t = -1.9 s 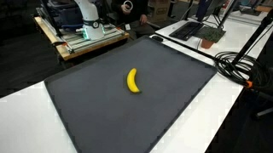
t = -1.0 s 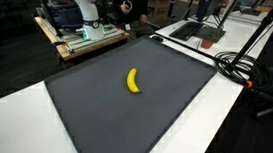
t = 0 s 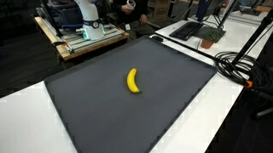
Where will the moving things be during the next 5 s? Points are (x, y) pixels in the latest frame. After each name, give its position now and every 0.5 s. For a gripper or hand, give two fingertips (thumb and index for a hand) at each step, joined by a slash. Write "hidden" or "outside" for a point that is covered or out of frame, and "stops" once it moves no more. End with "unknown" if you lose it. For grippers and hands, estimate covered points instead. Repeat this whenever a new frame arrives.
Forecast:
human hand on the left: (129, 6)/(132, 10) (138, 8)/(142, 11) (143, 10)/(146, 12) (146, 14)/(149, 16) (142, 16)/(145, 18) (139, 17)/(141, 20) (136, 20)/(137, 23) (131, 20)/(133, 24) (137, 13)/(139, 15) (134, 16)/(136, 19) outside
gripper: (114, 6)/(126, 1) (113, 6)/(123, 5) (118, 9)/(124, 12) (127, 13)/(127, 17) (138, 22)/(132, 24) (138, 23)/(132, 25) (143, 34)/(133, 35) (147, 49)/(135, 46) (146, 52)/(134, 48) (144, 58)/(133, 54) (140, 66)/(128, 62)

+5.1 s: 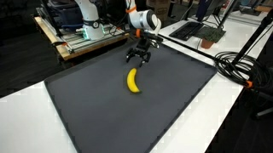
gripper: (140, 66)/(128, 63) (139, 67)/(127, 63) (140, 69)/(128, 64) (139, 71)/(129, 67) (137, 72)/(131, 69) (136, 72)/(132, 70) (135, 71)/(131, 69) (136, 70)/(132, 68) (139, 72)/(131, 68) (139, 74)/(129, 69) (135, 75)/(131, 72)

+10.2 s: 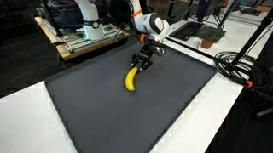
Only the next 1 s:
gripper: (137, 73)/(132, 71) (143, 67)/(132, 62) (146, 49)/(135, 48)

